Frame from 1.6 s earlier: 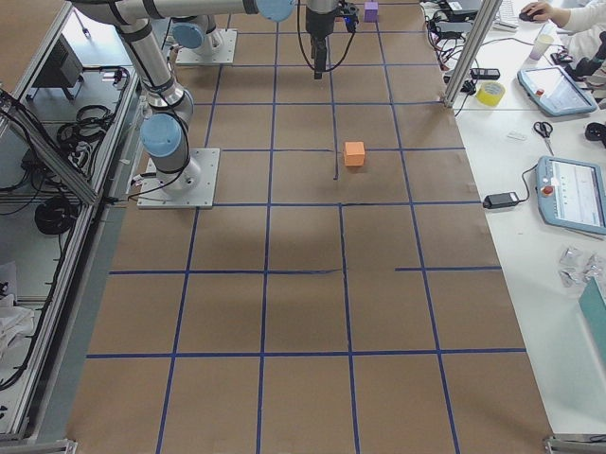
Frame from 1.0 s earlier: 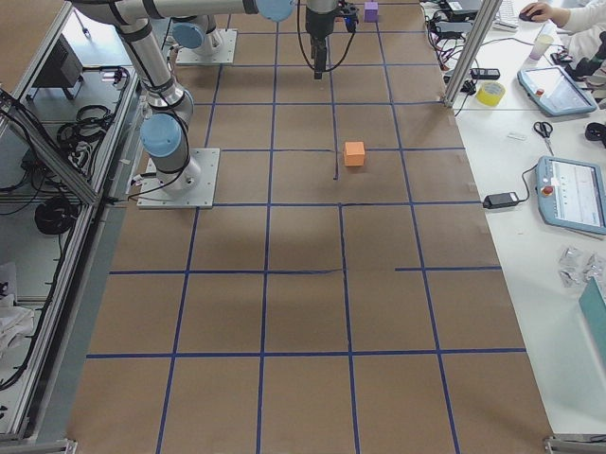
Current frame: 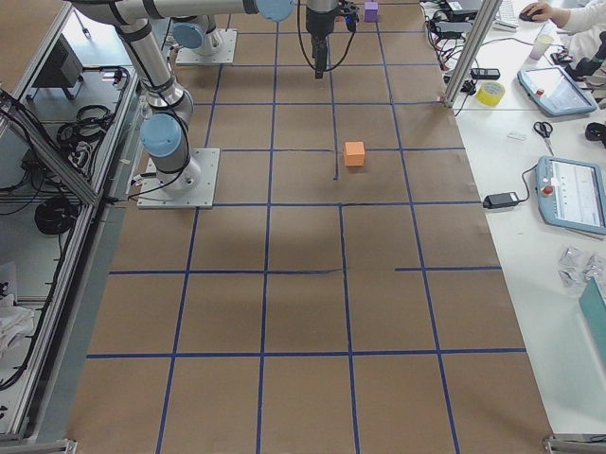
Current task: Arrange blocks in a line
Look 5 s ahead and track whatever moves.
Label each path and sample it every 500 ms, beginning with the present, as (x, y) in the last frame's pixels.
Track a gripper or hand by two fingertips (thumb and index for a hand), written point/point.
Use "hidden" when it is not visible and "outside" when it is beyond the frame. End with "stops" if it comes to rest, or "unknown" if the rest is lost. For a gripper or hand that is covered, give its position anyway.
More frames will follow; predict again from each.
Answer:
orange block: (354, 153) (354, 153) (354, 153) (354, 153) (354, 153) (354, 153) (356, 149) (358, 140) (361, 131) (356, 111) (349, 89)
person's hand: (530, 18)/(521, 12) (537, 18)/(529, 12) (544, 19)/(536, 12) (551, 19)/(544, 11) (555, 24)/(549, 18) (559, 29)/(553, 24) stops
robot's right gripper: (316, 60)/(319, 78) (318, 63)/(321, 82) (339, 84)/(344, 102) (354, 108)/(360, 126) (360, 130)/(366, 149) (359, 140)/(363, 159) (354, 143)/(357, 162) (353, 148)/(355, 161) (360, 130)/(362, 142) (353, 104)/(354, 115) (348, 87)/(348, 97)

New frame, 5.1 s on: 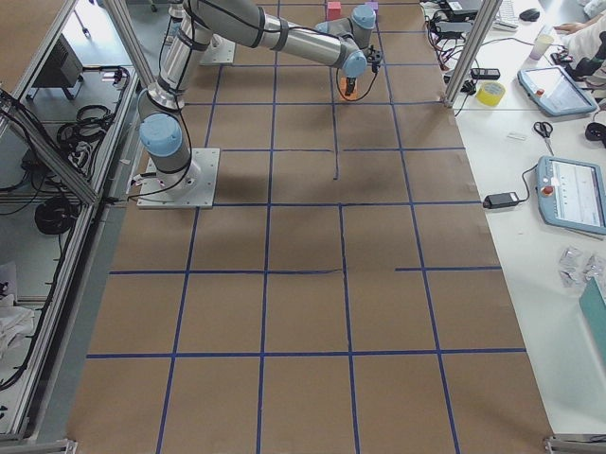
orange block: (347, 87) (344, 80) (342, 75) (341, 71) (339, 68) stops
robot's left gripper: outside outside outside outside outside outside outside/(320, 1) (330, 23)/(329, 36) (340, 43)/(337, 56) (341, 55)/(337, 67) (342, 61)/(338, 73)
robot's right gripper: (348, 86)/(347, 96) (344, 78)/(343, 88) (342, 66)/(340, 75) (340, 64)/(337, 73) (343, 54)/(338, 70) (350, 54)/(346, 70) (358, 64)/(357, 80) (364, 83)/(369, 102) (348, 76)/(355, 96) (332, 65)/(338, 84) (336, 60)/(341, 79)

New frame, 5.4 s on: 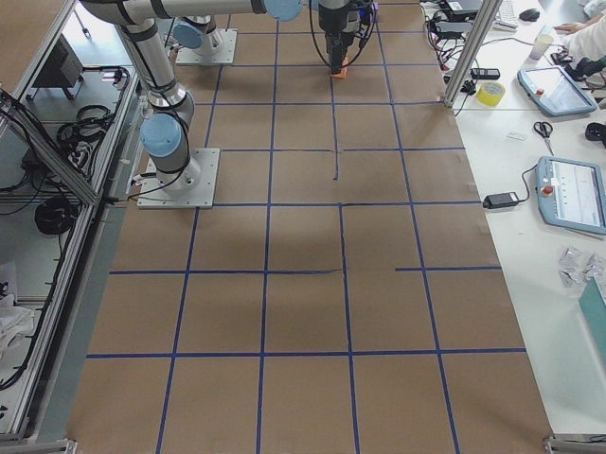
orange block: (339, 66) (349, 49) (358, 33) (358, 23) (357, 12) stops
robot's left gripper: (341, 64)/(338, 73) (346, 58)/(344, 64) (359, 32)/(359, 39) (361, 13)/(360, 20) (360, 4)/(359, 11) (356, 1)/(356, 7) (355, 5)/(355, 11) (355, 8)/(355, 14) (354, 10)/(354, 16) stops
robot's right gripper: (331, 54)/(335, 74) (321, 56)/(324, 75) (317, 59)/(321, 77) (317, 60)/(321, 78) (317, 61)/(321, 79) (317, 62)/(321, 80) (318, 64)/(322, 82) (317, 64)/(321, 82) stops

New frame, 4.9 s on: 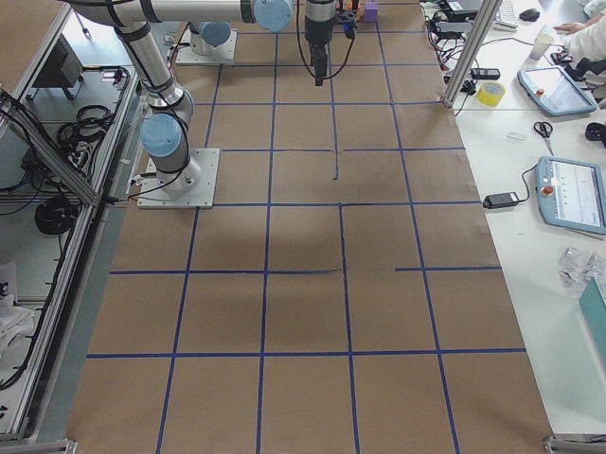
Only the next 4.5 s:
robot's left gripper: (353, 12)/(353, 18) (353, 14)/(353, 19) (354, 9)/(354, 18) outside/(356, 4) outside outside outside outside outside outside

